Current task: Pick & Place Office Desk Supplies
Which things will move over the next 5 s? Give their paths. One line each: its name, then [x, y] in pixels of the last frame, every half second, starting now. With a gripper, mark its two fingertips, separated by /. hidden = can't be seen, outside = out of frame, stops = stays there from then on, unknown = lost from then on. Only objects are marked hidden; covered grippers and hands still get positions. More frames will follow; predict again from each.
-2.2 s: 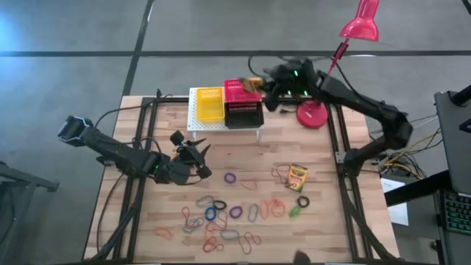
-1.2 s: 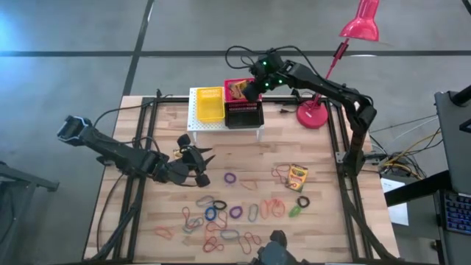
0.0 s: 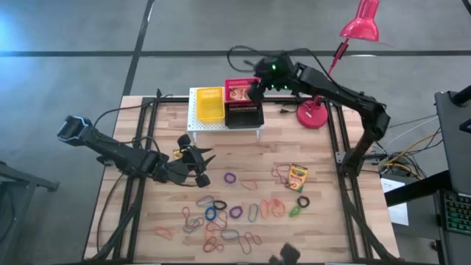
red rubber band: [280, 174] [280, 174] hidden hidden [280, 174] [280, 174] hidden hidden hidden hidden [244, 151]
robot's left gripper: [212, 149]/[215, 155] [214, 156]/[216, 162] stops
robot's right gripper: [248, 84]/[253, 78] [254, 148]/[256, 141] [275, 179]/[277, 174] [277, 173]/[279, 168] [279, 177]/[280, 173] [269, 174]/[269, 174] [270, 167]/[270, 167] [274, 178]/[277, 168] [276, 177]/[278, 171] [264, 171]/[264, 171] [238, 136]/[238, 136]

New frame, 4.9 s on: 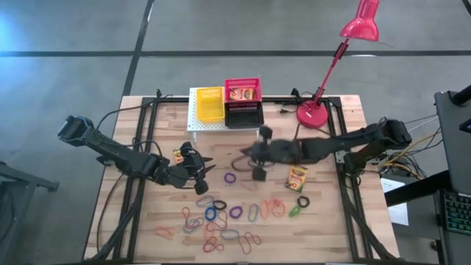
red rubber band: [244, 158] [245, 125] [246, 114] [245, 116] stops
purple hair tie: [230, 178] [230, 178] [230, 178] [230, 178] [230, 178] [230, 178] [230, 178] [230, 177] [228, 177] [218, 164] [207, 111]
robot's left gripper: [213, 159]/[215, 165] [213, 159]/[215, 165] [213, 159]/[215, 165] [213, 159]/[215, 165] [213, 160]/[216, 166] [216, 173]/[217, 179] [229, 177]/[229, 185] [228, 179]/[228, 184] [226, 181]/[226, 182] [217, 165]/[217, 165] [205, 108]/[205, 108]
robot's right gripper: [240, 150]/[240, 149] [240, 99]/[240, 99] [245, 108]/[246, 107] [244, 114]/[248, 107] [248, 160]/[249, 153] [251, 179]/[252, 172] [248, 173]/[249, 167] [241, 177]/[243, 171] stops

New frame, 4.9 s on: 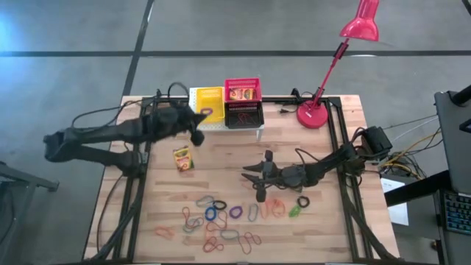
yellow crayon box: [297, 177] [297, 177] [297, 177] [297, 177] [297, 177] [297, 177] [297, 177] [297, 177] [297, 177] [297, 177] [285, 179]
orange rubber band: [249, 185] [249, 185] [249, 185] [249, 185] [249, 185] [249, 185] [242, 179] [234, 133] [244, 114] stops
robot's left gripper: [206, 114]/[206, 114] [206, 99]/[207, 101] [201, 96]/[206, 102] [212, 149]/[213, 156] [213, 177]/[213, 184] [214, 173]/[214, 180] stops
robot's right gripper: [241, 173]/[243, 169] [241, 173]/[243, 168] [241, 173]/[242, 169] [241, 179]/[242, 174] [249, 190]/[250, 182] [252, 189]/[252, 184] [243, 181]/[243, 181] [237, 131]/[237, 131] [246, 113]/[247, 112] [255, 129]/[257, 125] [279, 167]/[280, 165]

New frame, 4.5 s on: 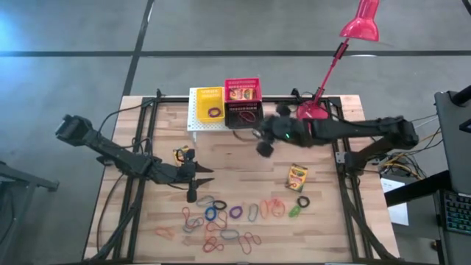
yellow crayon box: [297, 177] [285, 179] [274, 180] [263, 182] [248, 179] [239, 177] [240, 178] [240, 181] stops
robot's left gripper: [214, 172]/[214, 179] [214, 172]/[214, 179] [214, 171]/[215, 178] [215, 170]/[215, 177] [214, 172]/[215, 178] [219, 183]/[219, 183] [223, 176]/[223, 177] stops
robot's right gripper: [255, 129]/[257, 125] [279, 167]/[280, 165] [293, 175]/[293, 174] [258, 185]/[258, 185] [237, 174]/[237, 174] [254, 175]/[254, 173] [248, 176]/[251, 170] [246, 176]/[249, 170] [245, 179]/[248, 173] [245, 182]/[247, 175] [246, 184]/[248, 178]

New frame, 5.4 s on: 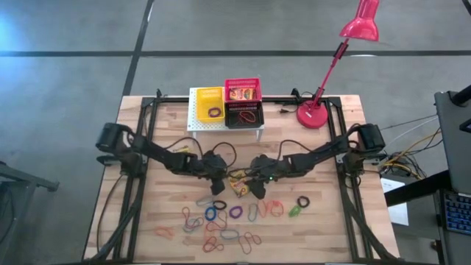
yellow crayon box: [239, 183] [238, 182] [237, 181] [237, 181] [237, 182] [237, 181] [235, 178] [235, 177] [235, 172] [233, 172] [231, 175]
robot's left gripper: [226, 172]/[227, 176] [228, 178]/[228, 178] [228, 173]/[228, 173] [228, 172]/[228, 172] [229, 172]/[229, 172] [225, 168]/[226, 173] [218, 171]/[218, 179] [224, 170]/[224, 180] [225, 170]/[225, 182] [233, 176]/[232, 181] [223, 180]/[223, 182]
robot's right gripper: [244, 183]/[246, 176] [244, 187]/[245, 180] [248, 185]/[250, 178] [247, 180]/[248, 172] [237, 189]/[237, 179] [237, 182]/[237, 182] [235, 179]/[235, 177] [233, 178]/[233, 177] [236, 171]/[237, 170] [235, 172]/[236, 170] [248, 176]/[250, 168]

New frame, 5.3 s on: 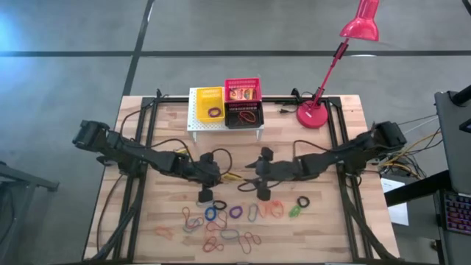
yellow crayon box: [230, 177] [230, 177] [235, 176] [249, 165] [252, 118] [240, 88] [238, 89] [238, 91] [238, 93] stops
robot's right gripper: [244, 180]/[245, 168] [229, 184]/[229, 175] [236, 180]/[236, 180] [258, 170]/[258, 170] [260, 117]/[260, 117] [245, 85]/[246, 85] [238, 88]/[239, 88] [239, 90]/[243, 88] [257, 85]/[264, 81] [262, 94]/[265, 92] [260, 101]/[262, 99]

